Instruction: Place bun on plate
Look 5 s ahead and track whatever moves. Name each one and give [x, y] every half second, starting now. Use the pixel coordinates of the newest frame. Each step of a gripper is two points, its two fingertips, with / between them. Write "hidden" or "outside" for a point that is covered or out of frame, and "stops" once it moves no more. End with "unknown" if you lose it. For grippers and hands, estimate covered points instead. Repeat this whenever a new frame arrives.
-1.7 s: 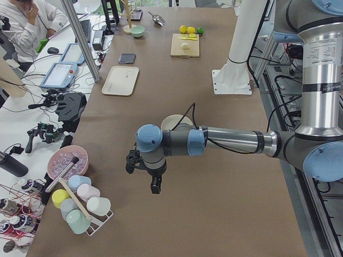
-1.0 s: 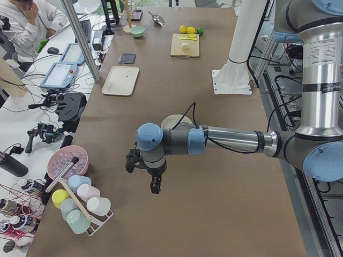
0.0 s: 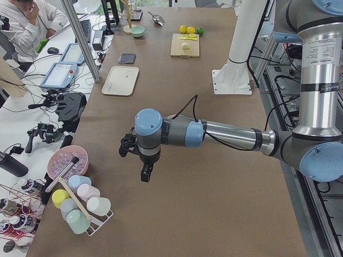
cream round plate: [177, 128] hidden hidden hidden hidden [177, 128] [177, 128] [177, 128] [177, 128] [174, 120] [169, 105]
robot's left gripper: [147, 179]/[153, 160] [135, 172]/[144, 154] [130, 165]/[139, 148] [128, 154]/[139, 138] [135, 146]/[143, 131] [145, 136]/[150, 121] [155, 134]/[158, 119] [164, 145]/[166, 131] [172, 147]/[173, 135] [175, 143]/[176, 140] [172, 131]/[172, 130]
robot's right gripper: [176, 2]/outside outside outside outside outside [167, 5]/[167, 1] [165, 12]/[165, 7] [164, 16]/[164, 12] stops

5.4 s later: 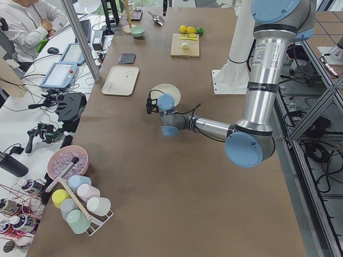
cream round plate: [165, 95] [171, 89] [176, 83] [179, 79] stops
robot's left gripper: [165, 112]/[165, 111] [168, 89]/[168, 89] [178, 88]/[178, 87] [178, 89]/[178, 88] [171, 87]/[171, 78] [156, 96]/[157, 83] [141, 114]/[145, 101] [133, 126]/[138, 112] stops
robot's right gripper: [164, 16]/[164, 12] [164, 16]/[164, 12] [164, 16]/[164, 12] [164, 16]/[164, 12] [164, 18]/[165, 14] [167, 27]/[168, 22] [172, 38]/[173, 32] [181, 42]/[181, 37] [185, 47]/[185, 41] [185, 48]/[185, 42] [186, 50]/[185, 45]

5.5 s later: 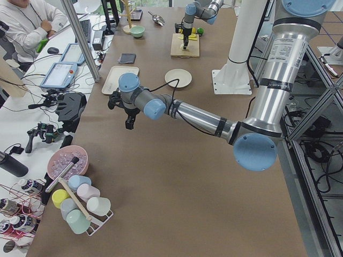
small pale bun: [185, 46] [183, 47] [179, 57] [175, 67] [175, 74] [176, 80] stops
robot's left gripper: [131, 128]/[137, 114] [132, 128]/[137, 114] [132, 129]/[137, 114] [132, 129]/[138, 115] [133, 129]/[138, 115] [132, 129]/[138, 115] [131, 130]/[136, 116] [124, 146]/[131, 130] [142, 183]/[148, 165] [152, 190]/[156, 171] [152, 188]/[156, 168]
robot's right gripper: [184, 50]/[183, 46] [182, 49]/[182, 48] [177, 56]/[177, 56] [174, 71]/[174, 70] [176, 78]/[176, 75] [177, 79]/[178, 72] [175, 73]/[176, 66] [166, 59]/[167, 52] [160, 41]/[161, 35] [160, 21]/[159, 16] [165, 3]/outside

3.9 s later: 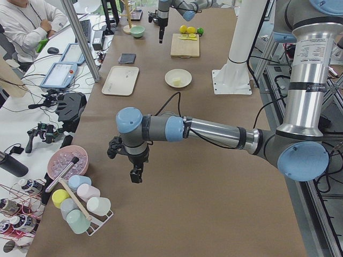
robot's left gripper: [139, 180]/[146, 162] [151, 191]/[156, 171] [152, 188]/[156, 169] [152, 187]/[156, 168] [152, 187]/[156, 168] [153, 189]/[157, 170] stops
robot's right gripper: [160, 43]/[161, 38] [160, 23]/[159, 18] [164, 5]/outside [178, 1]/outside stops

